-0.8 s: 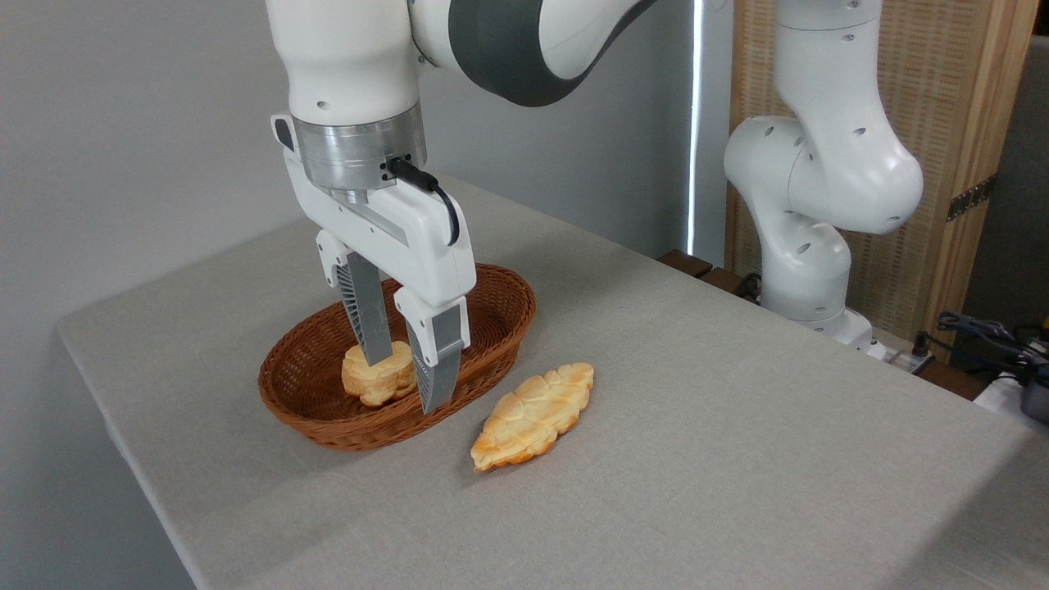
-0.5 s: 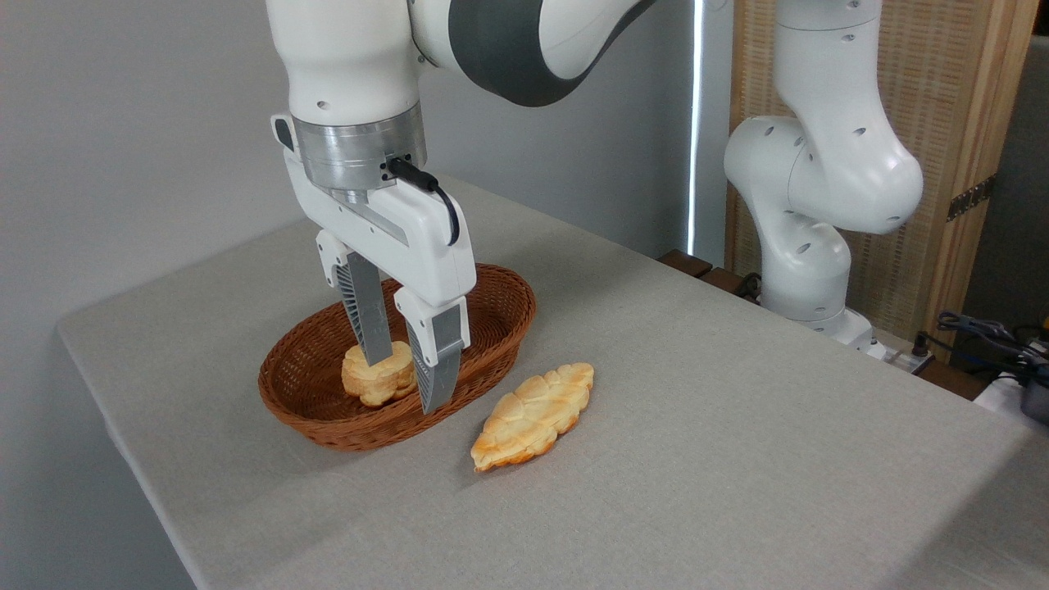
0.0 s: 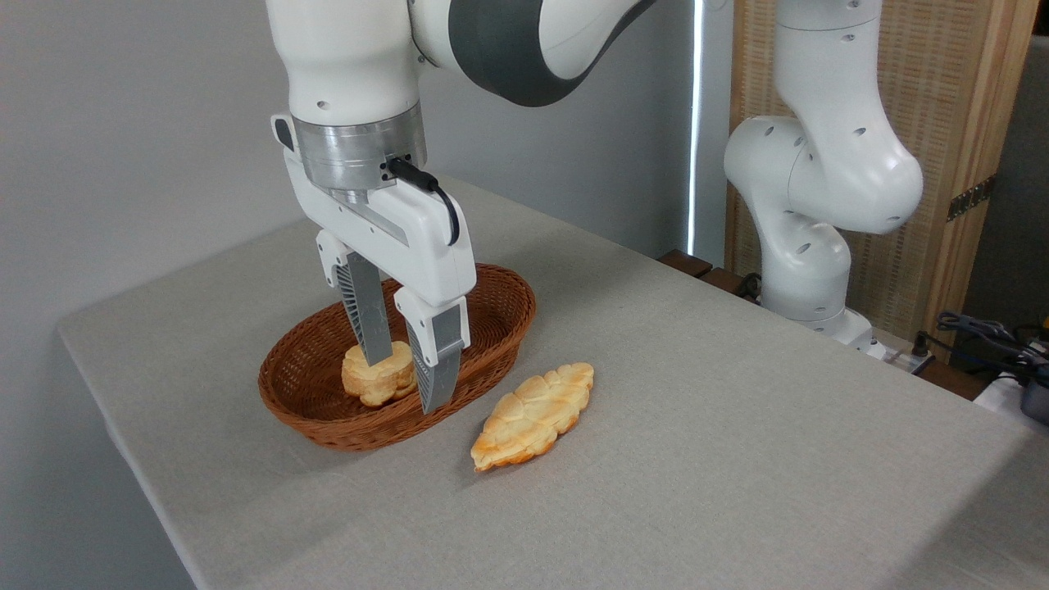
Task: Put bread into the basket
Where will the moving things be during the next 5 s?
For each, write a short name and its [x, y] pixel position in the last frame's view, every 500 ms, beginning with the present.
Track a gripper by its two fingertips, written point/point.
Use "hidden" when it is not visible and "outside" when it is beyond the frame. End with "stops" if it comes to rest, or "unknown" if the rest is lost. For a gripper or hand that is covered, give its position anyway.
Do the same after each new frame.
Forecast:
robot gripper: [377, 362]/[434, 410] [377, 362]/[434, 410] [387, 372]/[449, 418] [451, 387]/[508, 431] [466, 414]/[519, 459] [477, 432]/[528, 476] [484, 432]/[538, 476] [494, 433]/[545, 473] [499, 438]/[538, 468] [505, 442]/[531, 462] [480, 413]/[508, 434]

